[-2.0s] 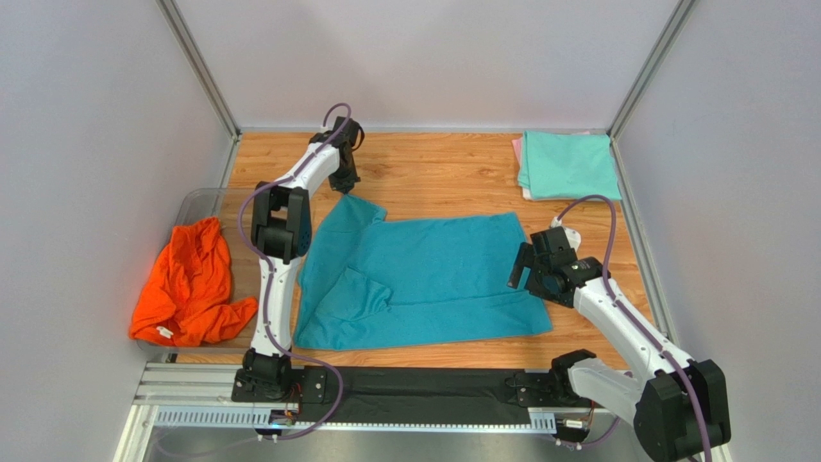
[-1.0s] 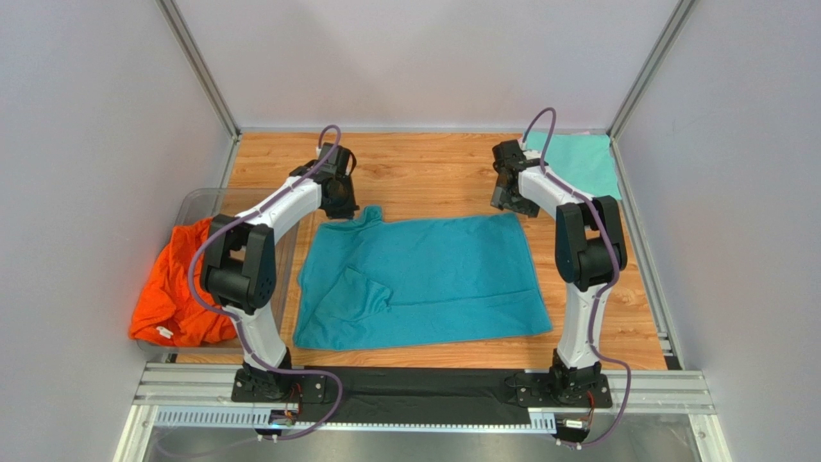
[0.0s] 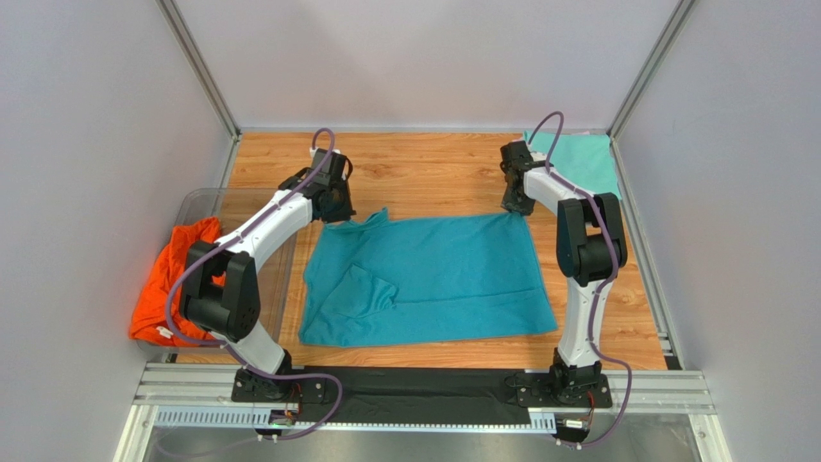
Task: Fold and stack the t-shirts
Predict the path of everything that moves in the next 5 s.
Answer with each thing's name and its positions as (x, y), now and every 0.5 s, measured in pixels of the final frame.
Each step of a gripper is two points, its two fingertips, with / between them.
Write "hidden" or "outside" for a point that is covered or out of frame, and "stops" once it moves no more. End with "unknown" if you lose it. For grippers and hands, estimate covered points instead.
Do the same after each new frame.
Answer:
teal t-shirt: (427, 280) (430, 280) (430, 285) (431, 293) (431, 297) (431, 300) (431, 300) (431, 300) (431, 300) (432, 299) (434, 287)
robot's left gripper: (348, 217)/(348, 217) (347, 217)/(347, 217) (341, 232)/(341, 232) (335, 256)/(335, 256) (334, 270)/(334, 270) (333, 297)/(333, 297) (323, 310)/(350, 300) (346, 298)/(372, 287) (356, 307)/(382, 295) (355, 302)/(382, 290) (363, 265)/(389, 252)
robot's right gripper: (515, 211)/(525, 214) (518, 215)/(518, 216) (522, 229)/(522, 229) (531, 236)/(531, 236) (535, 246)/(535, 246) (533, 288)/(535, 289) (526, 277)/(557, 290) (503, 263)/(538, 273) (485, 283)/(521, 288) (489, 303)/(524, 313) (493, 298)/(530, 307)

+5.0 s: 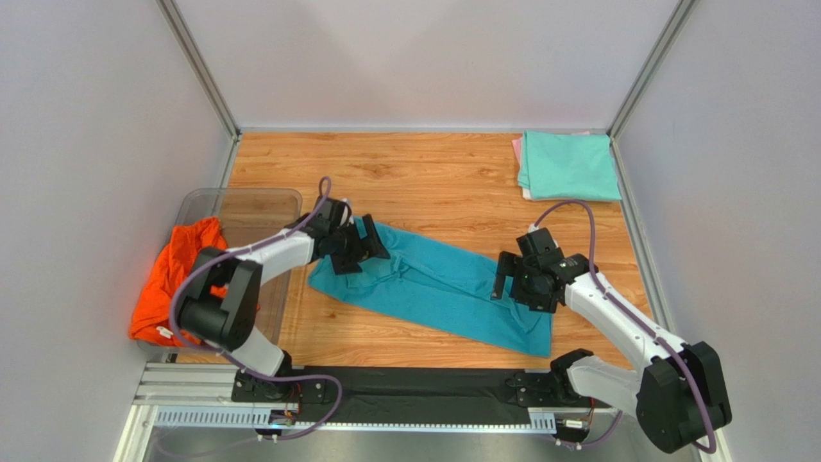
teal t-shirt: (434, 286) (434, 271) (433, 271) (432, 270) (430, 271) (431, 274) (432, 273) (437, 259) (435, 258) (418, 267) (411, 267)
robot's left gripper: (362, 269)/(388, 256) (370, 238)/(396, 227) (368, 239)/(394, 230) (367, 239)/(393, 230) (364, 239)/(390, 230) (362, 239)/(389, 230) (362, 235)/(389, 226) (379, 209)/(403, 198) (390, 197)/(412, 185) stops
robot's right gripper: (493, 297)/(529, 307) (507, 303)/(537, 317) (517, 304)/(539, 316) (520, 303)/(530, 308) (532, 305)/(532, 305) (541, 299)/(544, 300) (522, 293)/(558, 309) (484, 282)/(518, 290) (460, 302)/(494, 305) (420, 337)/(453, 333) (400, 343)/(433, 335)

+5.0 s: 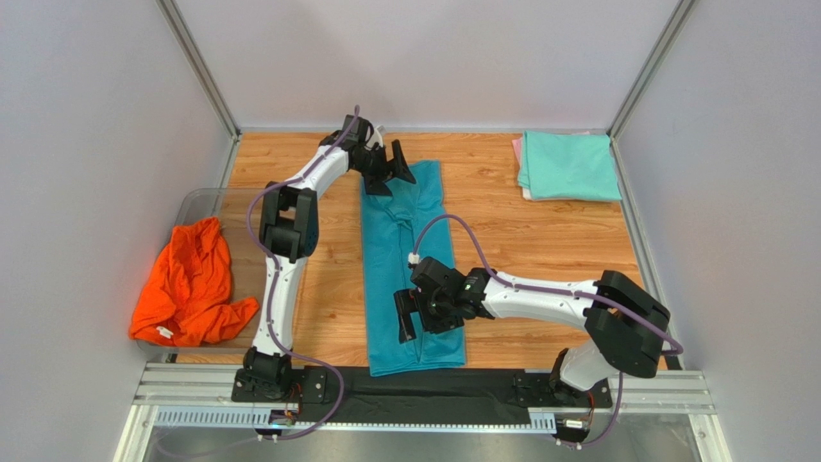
teal t-shirt: (410, 267) (410, 267) (410, 267) (412, 266) (418, 253) stops
robot's left gripper: (393, 192)/(415, 180) (365, 182)/(391, 176) (334, 293)/(360, 287) (333, 296)/(358, 292) (336, 301)/(362, 294) (353, 317)/(377, 312) (357, 340)/(381, 336) (364, 338)/(379, 335) (370, 342)/(374, 341) stops
robot's right gripper: (401, 340)/(434, 331) (416, 309)/(452, 300) (414, 240)/(449, 237) (398, 223)/(430, 216) (412, 216)/(444, 209) (417, 209)/(448, 201) (439, 223)/(475, 221) (454, 295)/(489, 297) (458, 312)/(493, 315) (453, 331)/(486, 330) (455, 349)/(466, 348)

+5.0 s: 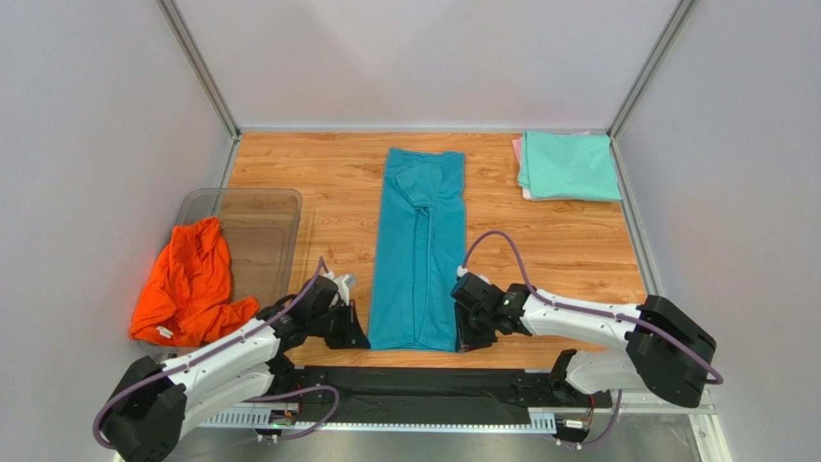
teal t-shirt: (419, 250) (422, 265) (423, 265) (423, 246) (425, 233) (425, 227) stops
robot's left gripper: (369, 345)/(369, 345) (371, 360)/(371, 360) (373, 356)/(373, 356) (378, 312)/(378, 312) (379, 258)/(379, 258) (381, 229)/(381, 229) (387, 219)/(387, 219) (385, 223)/(387, 223) (362, 218)/(393, 212) (340, 266)/(370, 259) (330, 289)/(359, 280)
robot's right gripper: (457, 350)/(463, 349) (464, 367)/(465, 367) (468, 359)/(469, 359) (462, 302)/(462, 302) (471, 261)/(471, 261) (468, 235)/(468, 235) (468, 225)/(468, 225) (464, 227)/(465, 227) (448, 215)/(481, 217) (433, 240)/(465, 238) (417, 229)/(448, 227)

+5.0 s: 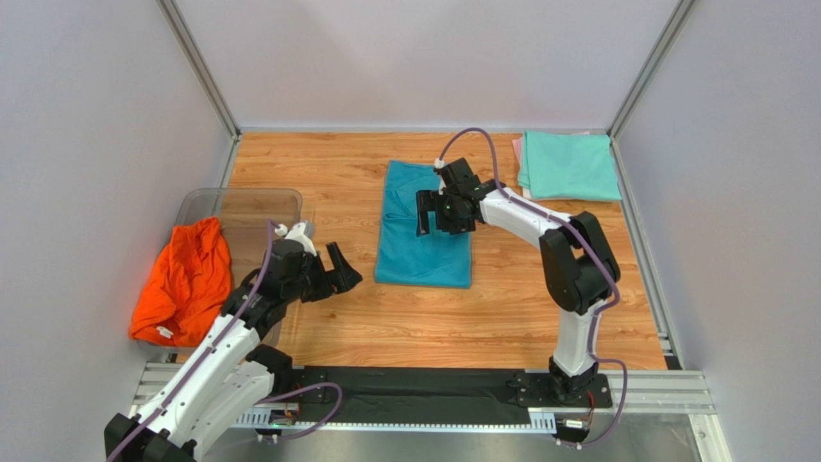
teal t-shirt: (425, 225) (425, 225) (425, 225) (425, 225) (425, 225) (425, 225) (425, 226) (423, 227) (421, 238) (418, 265) (415, 287)
robot's left gripper: (331, 285)/(360, 277) (329, 292)/(358, 282) (331, 270)/(360, 262) (358, 270)/(383, 263) (369, 276)/(385, 271) (375, 277)/(381, 275) (379, 279)/(379, 279) (378, 281)/(378, 281) (374, 290)/(374, 290) (358, 305)/(358, 305) (347, 300)/(347, 300)
robot's right gripper: (419, 233)/(451, 232) (419, 218)/(450, 216) (459, 195)/(495, 198) (475, 257)/(508, 264) (472, 261)/(505, 270) (472, 265)/(504, 274) (468, 282)/(492, 288) (460, 284)/(470, 286) (461, 293)/(461, 293) (459, 325)/(459, 325) (455, 346)/(456, 346)

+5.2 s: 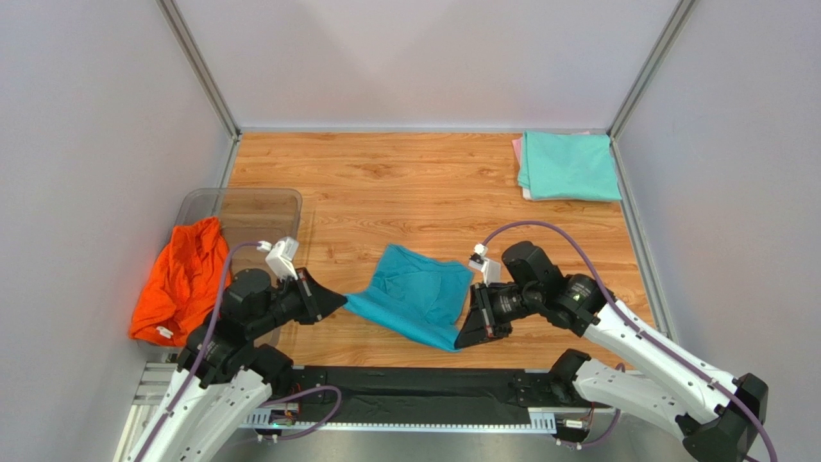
teal t-shirt: (414, 295) (414, 293) (413, 288) (415, 281) (419, 277) (422, 276) (422, 275) (422, 271) (420, 283) (415, 298) (414, 296)
robot's left gripper: (345, 297)/(345, 297) (347, 287)/(347, 287) (356, 266)/(356, 266) (374, 238)/(374, 238) (394, 229)/(394, 229) (375, 219)/(405, 215) (392, 258)/(418, 257) (394, 266)/(420, 264) (396, 300)/(421, 303) (386, 284)/(414, 286) (396, 269)/(422, 265)
robot's right gripper: (455, 346)/(455, 346) (453, 332)/(453, 332) (460, 306)/(460, 306) (467, 280)/(467, 280) (469, 269)/(470, 269) (464, 236)/(490, 252) (434, 271)/(462, 278) (432, 264)/(462, 271) (434, 271)/(464, 275) (431, 284)/(460, 281) (420, 334)/(445, 330)

